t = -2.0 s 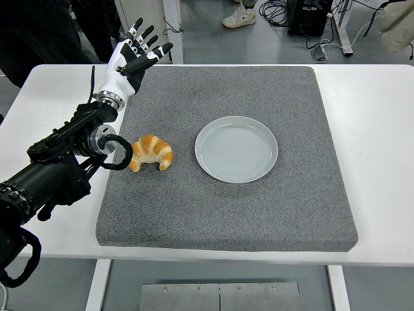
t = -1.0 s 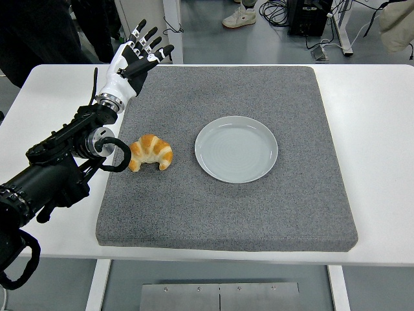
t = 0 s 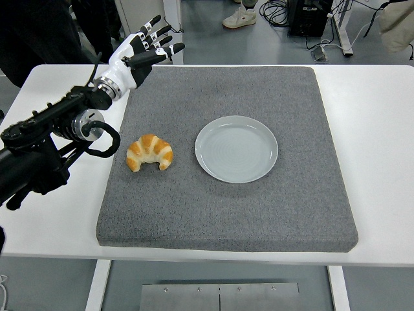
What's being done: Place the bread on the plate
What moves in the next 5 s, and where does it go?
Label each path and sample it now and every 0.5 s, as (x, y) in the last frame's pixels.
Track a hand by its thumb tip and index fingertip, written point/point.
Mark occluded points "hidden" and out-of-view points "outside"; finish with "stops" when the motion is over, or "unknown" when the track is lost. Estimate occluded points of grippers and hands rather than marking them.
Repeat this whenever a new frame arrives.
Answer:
croissant: (150, 152) (150, 152) (150, 152) (150, 152) (150, 152) (150, 152) (150, 151) (148, 147) (137, 121) (133, 58) (200, 41)
white and black robot hand: (184, 45)/(160, 16) (173, 93)/(165, 43) (141, 146)/(154, 87) (143, 163)/(156, 106) (153, 170)/(165, 115) (158, 165)/(165, 116) (158, 163)/(169, 127) (156, 156)/(166, 134) (146, 130)/(156, 108) (143, 70)/(155, 46) (208, 54)/(224, 30)

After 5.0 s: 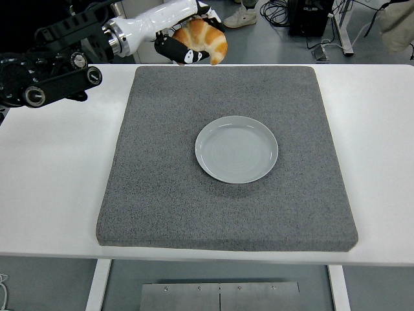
croissant: (200, 41) (241, 83) (247, 115) (232, 135) (230, 139) (231, 138) (232, 137) stops
white and black robot hand: (208, 54)/(224, 30) (248, 95)/(264, 75) (254, 125)/(269, 106) (237, 145)/(252, 128) (237, 149)/(251, 132) (237, 148)/(251, 131) (238, 147)/(253, 126) (241, 147)/(257, 116) (244, 148)/(260, 108) (253, 137)/(267, 89) (249, 97)/(242, 44)

